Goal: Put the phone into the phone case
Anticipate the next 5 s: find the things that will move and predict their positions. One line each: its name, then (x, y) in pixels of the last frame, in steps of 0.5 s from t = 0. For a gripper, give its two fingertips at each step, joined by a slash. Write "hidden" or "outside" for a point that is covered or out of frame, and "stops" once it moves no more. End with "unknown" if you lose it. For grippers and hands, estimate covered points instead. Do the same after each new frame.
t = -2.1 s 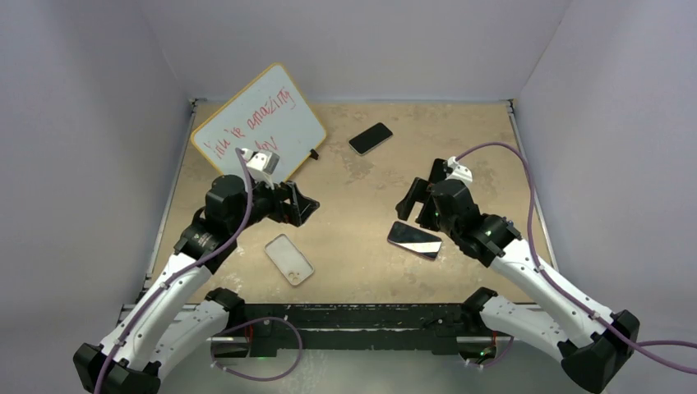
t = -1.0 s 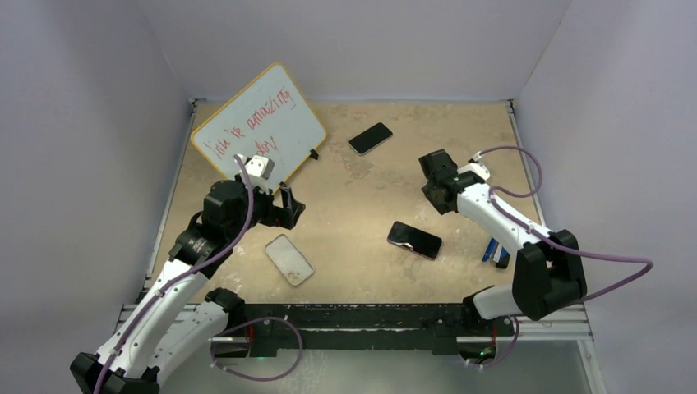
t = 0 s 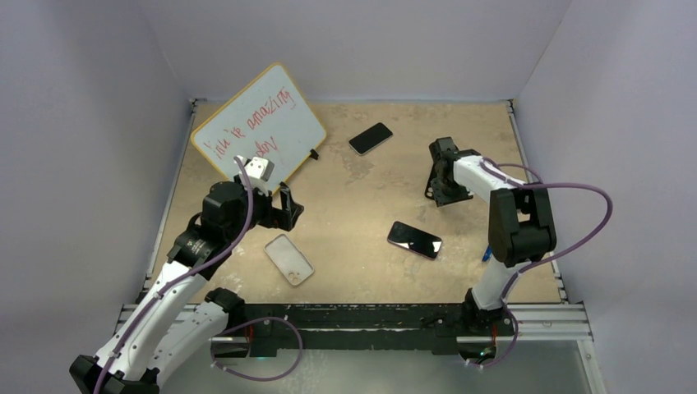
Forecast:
black phone case: (438, 180) (438, 180) (426, 180) (378, 195) (359, 220) (357, 226) stops
robot's right gripper: (439, 197)/(441, 205) (439, 199)/(441, 205) (439, 199)/(439, 199) (403, 198)/(403, 198) (383, 223)/(384, 223) (386, 217)/(402, 223) (399, 215)/(425, 229) (395, 214)/(420, 204) (405, 245)/(418, 222) (415, 253)/(427, 229) (416, 256)/(426, 232)

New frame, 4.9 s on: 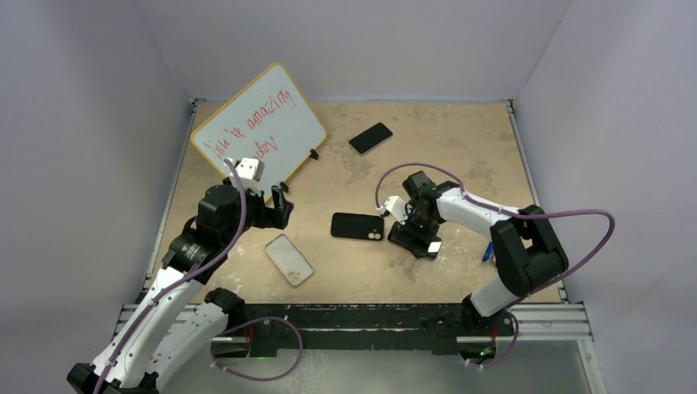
black phone with purple edge: (415, 239) (415, 239) (414, 237) (413, 231) (412, 228) (411, 226) (398, 224) (376, 223) (358, 224) stops
robot's left gripper: (262, 197)/(292, 204) (261, 197)/(291, 203) (261, 197)/(292, 203) (260, 197)/(291, 203) (274, 201)/(301, 204) (298, 213)/(318, 213) (298, 211)/(318, 211) (285, 209)/(307, 210) (284, 215)/(306, 215) (297, 220)/(311, 218) (313, 217)/(321, 216)
robot's right gripper: (417, 256)/(426, 233) (419, 252)/(426, 233) (418, 248)/(427, 229) (416, 243)/(424, 224) (415, 240)/(424, 221) (413, 239)/(423, 219) (401, 234)/(409, 214) (378, 235)/(384, 214) (371, 234)/(375, 213) (368, 232)/(371, 211) (366, 231)/(369, 211)

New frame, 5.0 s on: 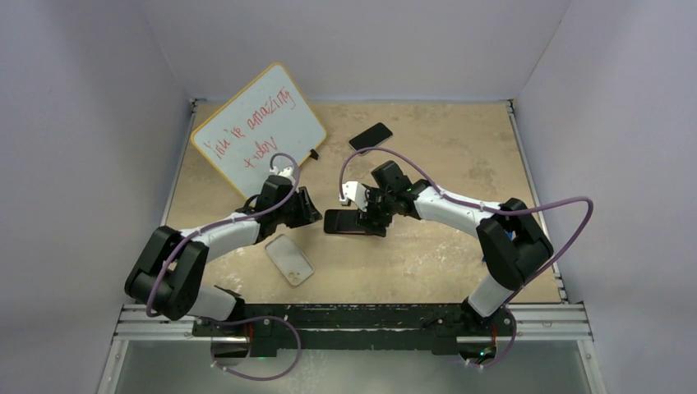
robot's left gripper: (312, 218)/(320, 216) (322, 217)/(328, 215) (328, 217)/(329, 217) (331, 218)/(332, 218) (333, 219)/(334, 218) (332, 220)/(336, 219) (336, 227)/(340, 226) (333, 228)/(340, 227) stops
robot's right gripper: (366, 231)/(369, 211) (366, 234)/(369, 213) (366, 236)/(369, 215) (366, 237)/(368, 216) (365, 239)/(367, 219) (364, 239)/(366, 218) (356, 233)/(361, 205) (369, 210)/(394, 200) (379, 220)/(394, 219) (380, 227)/(392, 228) (378, 227)/(388, 228)

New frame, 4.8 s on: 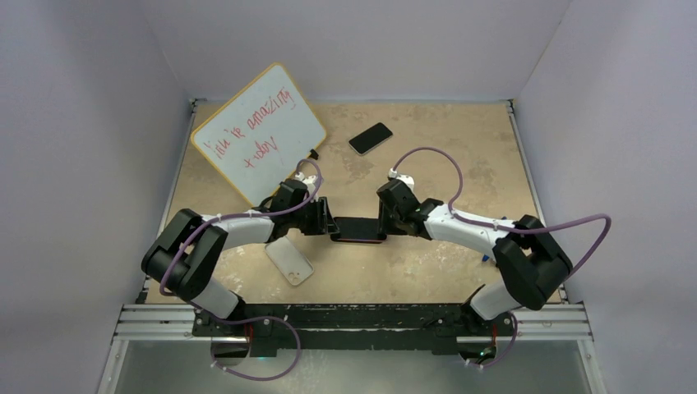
black phone case: (357, 230) (357, 230) (357, 230) (356, 231) (355, 234) (355, 235) (355, 235) (351, 228) (346, 220) stops
black phone with purple edge: (357, 230) (357, 230) (357, 230) (356, 231) (355, 234) (355, 235) (355, 235) (351, 228) (346, 220) stops
robot's left gripper: (331, 230)/(339, 230) (332, 230)/(339, 230) (333, 230)/(340, 230) (333, 234)/(340, 233) (332, 239)/(342, 238) (328, 217)/(340, 216) (331, 226)/(341, 226) (331, 229)/(339, 229) (344, 247)/(351, 246) (330, 213)/(339, 211) (335, 224)/(342, 222)
robot's right gripper: (379, 227)/(389, 228) (382, 226)/(385, 226) (378, 227)/(380, 227) (377, 226)/(379, 226) (360, 223)/(379, 222) (357, 222)/(380, 228) (358, 227)/(381, 239) (353, 217)/(377, 227) (346, 201)/(365, 209) (352, 202)/(369, 210) (352, 209)/(367, 217)

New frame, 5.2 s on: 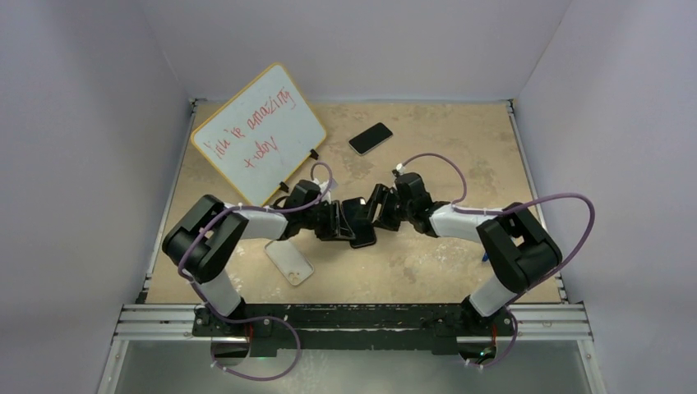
black phone case: (358, 222) (358, 222) (358, 222) (352, 222) (349, 221) (350, 219) (356, 205) (359, 198) (360, 199) (360, 202) (360, 218)
black phone with purple edge: (358, 222) (358, 222) (358, 222) (352, 222) (349, 221) (350, 219) (356, 205) (359, 198) (360, 199) (360, 202) (360, 218)
robot's left gripper: (348, 237)/(354, 235) (336, 222)/(343, 220) (343, 226)/(349, 224) (343, 233)/(346, 231) (342, 235)/(345, 233) (340, 233)/(344, 232) (335, 213)/(346, 210) (337, 195)/(343, 195) (340, 185)/(340, 187) (340, 185)/(340, 185) (346, 201)/(346, 202)
robot's right gripper: (356, 216)/(371, 223) (365, 217)/(377, 221) (357, 216)/(371, 221) (352, 206)/(361, 213) (349, 213)/(356, 219) (355, 220)/(355, 220) (363, 207)/(363, 207) (370, 200)/(371, 200) (370, 206)/(370, 205) (369, 208)/(369, 207) (367, 211)/(368, 208)

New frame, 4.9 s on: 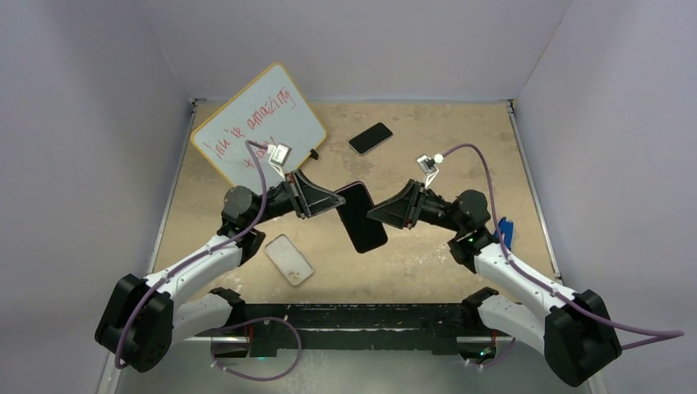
black phone case: (360, 217) (358, 232) (357, 239) (358, 238) (359, 236) stops
black phone with purple edge: (360, 217) (358, 232) (357, 239) (358, 238) (359, 236) stops
robot's left gripper: (345, 197)/(345, 197) (347, 215)/(347, 216) stops

